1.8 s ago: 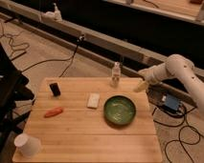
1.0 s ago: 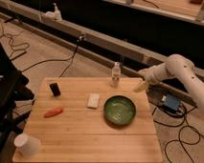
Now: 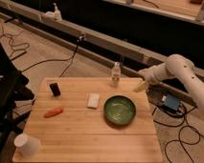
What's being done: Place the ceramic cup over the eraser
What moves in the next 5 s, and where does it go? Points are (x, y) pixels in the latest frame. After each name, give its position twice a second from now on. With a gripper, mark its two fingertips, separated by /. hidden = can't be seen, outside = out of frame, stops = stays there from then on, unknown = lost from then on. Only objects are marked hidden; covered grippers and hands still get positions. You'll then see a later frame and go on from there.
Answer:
robot's right gripper: (135, 91)/(140, 75) (132, 90)/(137, 74) (121, 94)/(123, 76) (107, 105)/(105, 85) (96, 114)/(90, 92) (96, 115)/(88, 93) (84, 119)/(76, 97) (66, 127)/(55, 105) (60, 130)/(49, 108) (60, 132)/(48, 111) (46, 141)/(31, 121)

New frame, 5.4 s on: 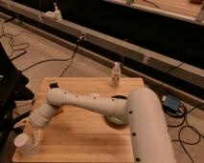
white ceramic cup: (28, 145) (28, 145) (28, 142) (33, 129) (40, 114) (54, 97) (57, 93) (61, 86) (61, 76) (57, 72) (53, 74)
robot's right gripper: (33, 148)/(16, 129) (27, 152)/(10, 137) (22, 145)/(17, 140) (26, 129)/(25, 128) (36, 112)/(36, 110) (51, 95)/(50, 93) (52, 91)/(52, 90) (54, 88)/(54, 86) (55, 72)/(55, 70) (50, 69)/(50, 68) (45, 73)/(45, 72)

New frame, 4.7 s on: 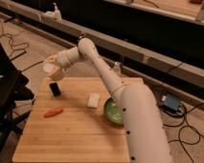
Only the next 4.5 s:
white ceramic cup: (55, 72) (52, 76) (51, 79) (50, 80) (51, 82) stops
robot's right gripper: (47, 70)/(47, 69) (45, 75)/(44, 74) (43, 76)/(43, 75) (42, 76)/(42, 75) (45, 82)/(43, 75) (46, 84)/(44, 73) (46, 84)/(44, 73) (45, 82)/(44, 75) (46, 85)/(43, 73) (48, 87)/(44, 70)

